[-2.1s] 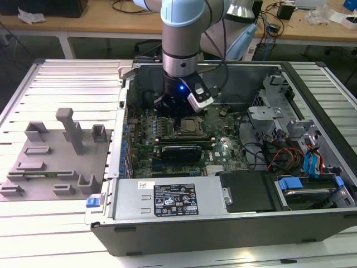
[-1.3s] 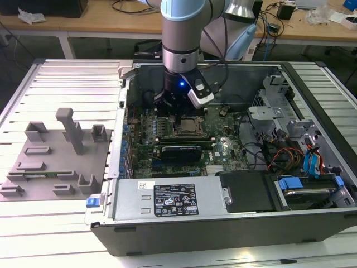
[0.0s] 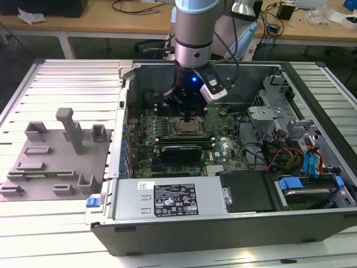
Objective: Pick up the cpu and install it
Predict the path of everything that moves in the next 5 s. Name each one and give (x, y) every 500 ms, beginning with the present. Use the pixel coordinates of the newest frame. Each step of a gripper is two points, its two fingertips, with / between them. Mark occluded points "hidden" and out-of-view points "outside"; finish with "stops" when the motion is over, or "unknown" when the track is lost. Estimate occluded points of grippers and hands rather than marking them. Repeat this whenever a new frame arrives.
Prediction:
gripper: (187, 121)/(187, 121) (189, 121)/(188, 121) (189, 121)/(189, 121) (190, 118)/(190, 118) (190, 117)/(190, 117) (190, 117)/(190, 117) (189, 117)/(189, 117) (187, 117)/(187, 117) (185, 117)/(185, 117) (183, 117)/(182, 117) (178, 117)/(178, 117)

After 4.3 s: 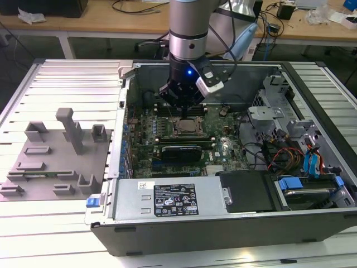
gripper: (184, 117)/(184, 117) (181, 117)/(180, 117) (173, 117)/(173, 117) (167, 116)/(166, 116) (162, 116)/(161, 116) (161, 115)/(161, 115) (161, 112)/(161, 112) (161, 110)/(161, 110) (161, 108)/(161, 108) (160, 105)/(159, 105) (162, 105)/(162, 105)

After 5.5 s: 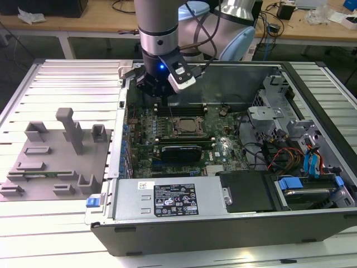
gripper: (165, 105)/(165, 105) (167, 105)/(167, 105) (169, 106)/(169, 106) (172, 107)/(171, 107) (173, 107)/(173, 108) (173, 108)/(173, 108) (173, 105)/(173, 105) (173, 102)/(173, 102) (173, 102)/(173, 102) (171, 102)/(171, 102) (171, 104)/(171, 104)

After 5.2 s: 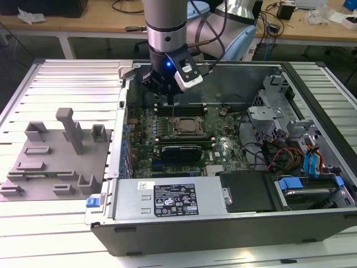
thin metal CPU socket lever: (173, 110) (173, 110) (180, 111) (185, 112) stops
gripper: (171, 104)/(170, 104) (171, 103)/(170, 103) (174, 104)/(173, 104) (178, 106)/(178, 106) (178, 106)/(178, 106) (179, 108)/(178, 108) (179, 110)/(179, 110) (181, 112)/(180, 112) (182, 113)/(182, 113) stops

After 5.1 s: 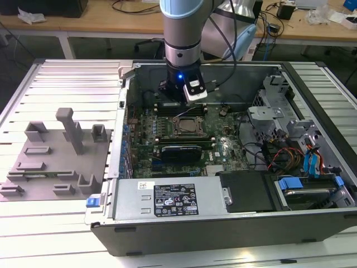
gripper: (184, 111)/(183, 110) (186, 112)/(186, 111) (188, 113)/(188, 113) stops

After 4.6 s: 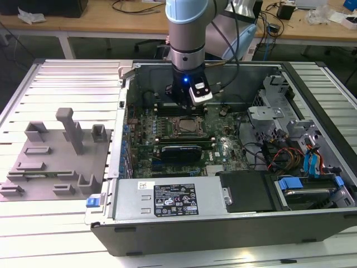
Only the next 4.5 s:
gripper: (189, 115)/(189, 115) (190, 113)/(190, 113) (189, 113)/(189, 113) (190, 113)/(189, 113) (189, 114)/(189, 114) (189, 116)/(189, 116) (192, 115)/(192, 115) (192, 115)/(192, 115) (192, 118)/(192, 118) (193, 122)/(192, 122)

